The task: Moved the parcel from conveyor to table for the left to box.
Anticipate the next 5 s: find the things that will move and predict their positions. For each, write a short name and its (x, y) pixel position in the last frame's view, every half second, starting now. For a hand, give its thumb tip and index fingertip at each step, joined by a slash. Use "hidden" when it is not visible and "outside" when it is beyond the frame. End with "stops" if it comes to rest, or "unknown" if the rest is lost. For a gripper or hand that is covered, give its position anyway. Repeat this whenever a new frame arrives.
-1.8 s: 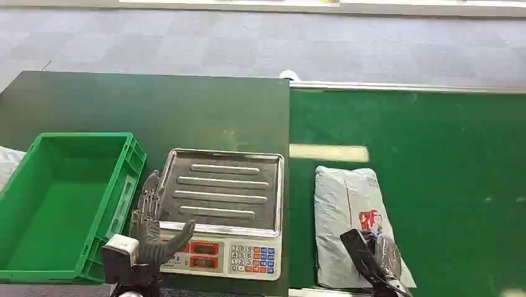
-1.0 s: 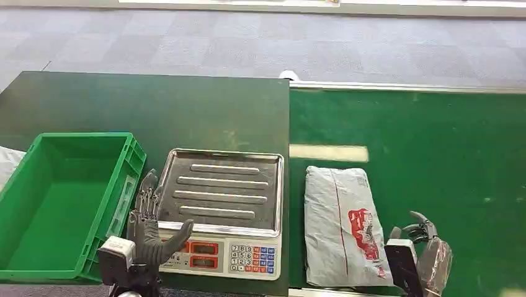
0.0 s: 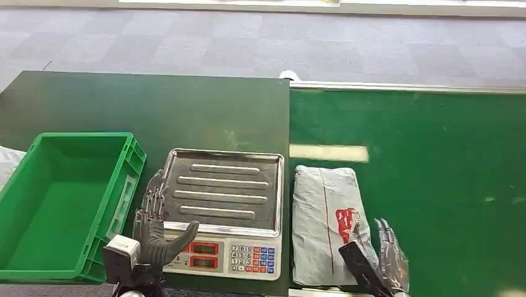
grey plastic parcel with red print: (330, 226) (326, 223) (322, 220) (331, 216) (385, 191) (368, 172) (289, 167) (247, 172) (233, 180) (229, 183) (230, 183)
left robot hand: (196, 222)/(162, 171) (200, 221)/(166, 169) (203, 219)/(170, 167) (201, 218)/(167, 168) (198, 216)/(160, 166) (199, 208)/(159, 156) (201, 196)/(160, 143) (201, 191)/(160, 138) (200, 187)/(158, 135) (199, 181)/(156, 129) (199, 180)/(156, 128)
right robot hand: (357, 223)/(376, 219) (344, 223)/(361, 218) (331, 223)/(345, 216) (340, 224)/(353, 214) (390, 199)/(411, 187) (373, 172)/(391, 157) (298, 156)/(304, 135) (258, 155)/(256, 134) (241, 165)/(235, 140) (230, 174)/(227, 130) (229, 174)/(237, 111)

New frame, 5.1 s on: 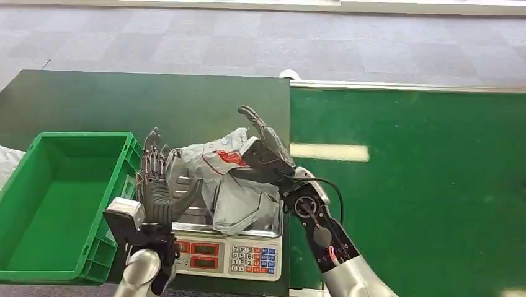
grey plastic parcel with red print: (230, 183) (256, 172) (266, 169) (267, 169) (267, 169) (267, 169) (267, 169) (269, 169) (272, 168) (276, 167) (257, 156)
white plastic parcel with red print: hidden hidden (524, 184) (524, 188) (522, 196) (520, 201) (518, 205) (517, 209) (515, 212) (514, 215) (512, 217)
left robot hand: (200, 180)/(157, 128) (196, 184)/(153, 134) (194, 188)/(152, 139) (188, 197)/(144, 147) (179, 201)/(131, 146) (203, 191)/(173, 130) (220, 180)/(206, 128) (227, 174)/(218, 136) (232, 173)/(225, 143) (237, 171)/(232, 150) (213, 159)/(205, 143)
right robot hand: (230, 171)/(239, 109) (278, 142)/(307, 90) (300, 136)/(338, 89) (338, 157)/(394, 113) (401, 218)/(482, 187) (377, 232)/(446, 195) (346, 228)/(402, 182) (333, 221)/(384, 172) (330, 217)/(378, 167) (327, 213)/(373, 162) (328, 217)/(373, 168)

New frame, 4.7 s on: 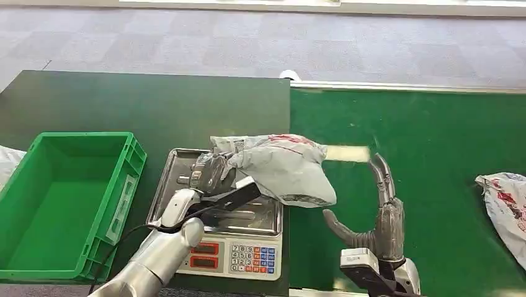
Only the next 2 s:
grey plastic parcel with red print: (277, 167) (244, 149) (197, 138) (106, 155) (66, 179)
white plastic parcel with red print: (513, 216) (511, 218) (509, 220) (504, 222) (501, 223)
left robot hand: (239, 170)/(234, 153) (195, 153)/(186, 136) (139, 141)/(123, 125) (41, 160)/(22, 147) (0, 192)/(0, 173)
right robot hand: (325, 211)/(371, 160) (330, 221)/(375, 173) (334, 231)/(381, 185) (339, 238)/(389, 194) (342, 242)/(391, 198)

